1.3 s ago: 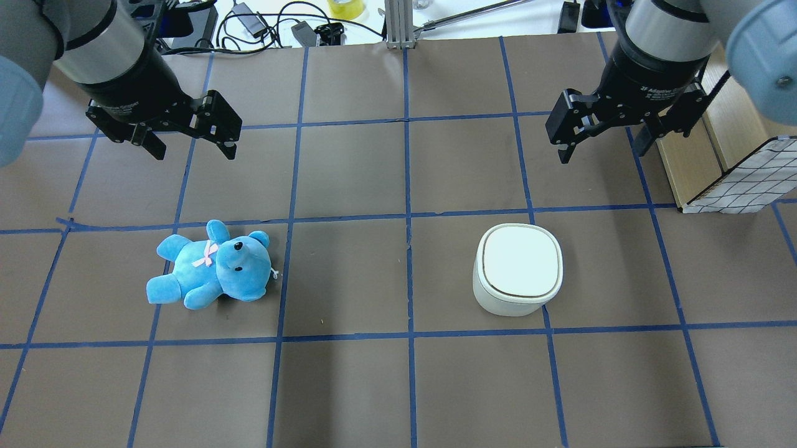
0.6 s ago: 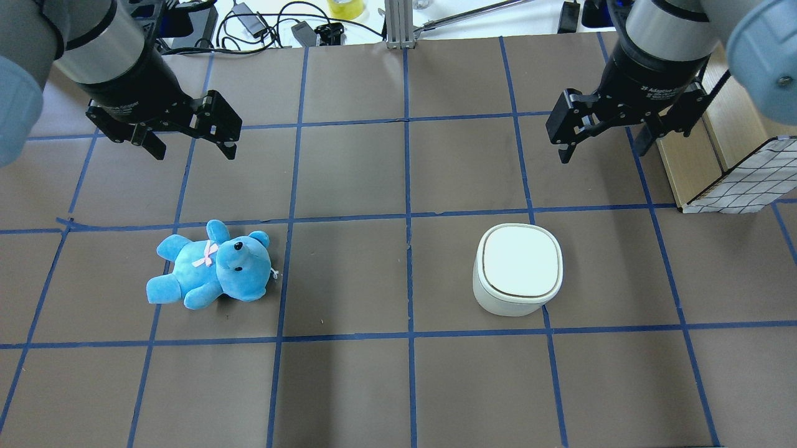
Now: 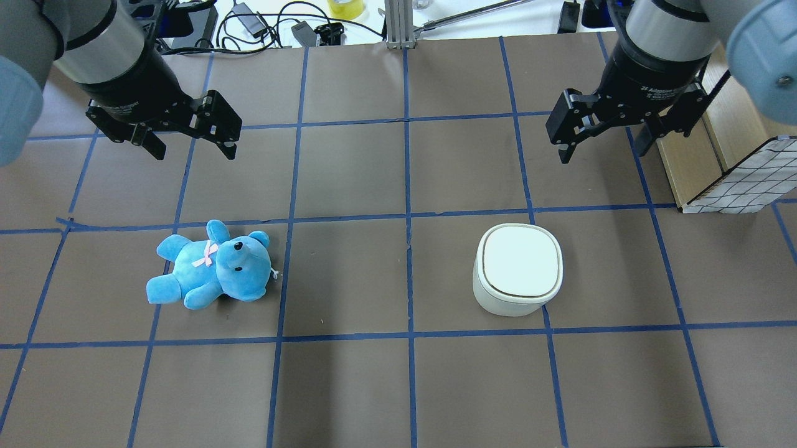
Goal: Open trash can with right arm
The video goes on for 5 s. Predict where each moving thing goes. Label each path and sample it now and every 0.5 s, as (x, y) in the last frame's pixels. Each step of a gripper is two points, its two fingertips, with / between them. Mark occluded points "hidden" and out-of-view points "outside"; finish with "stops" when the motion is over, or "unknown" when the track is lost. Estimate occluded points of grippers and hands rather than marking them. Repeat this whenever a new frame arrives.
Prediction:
robot's right gripper: (566, 156)/(636, 151) (566, 157)/(636, 151) (562, 159)/(632, 156) (554, 192)/(591, 193) (547, 222)/(548, 222) (529, 219)/(530, 219) (529, 251)/(529, 251) (532, 264)/(533, 264) (531, 266)/(531, 266) (531, 265)/(531, 265) (532, 255)/(533, 255)

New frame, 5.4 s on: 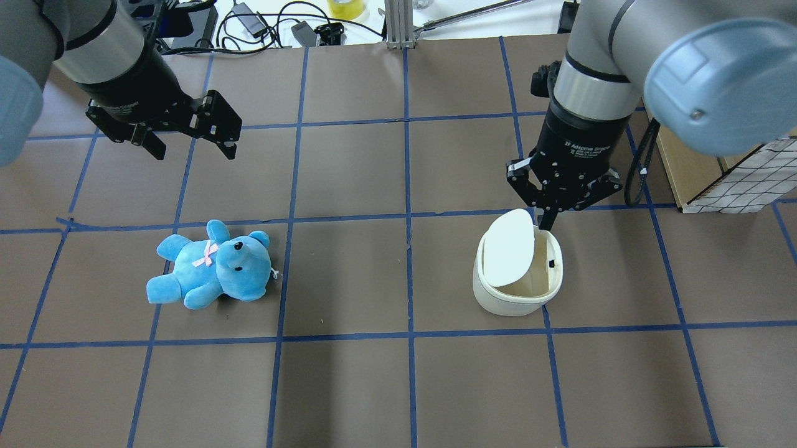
robot's right gripper: (543, 225)/(543, 225) (544, 182)/(574, 181) (552, 133)/(621, 131) (567, 141)/(638, 142) (590, 129)/(661, 128) (577, 119)/(647, 121) (572, 119)/(642, 121) (563, 125)/(634, 127) stops

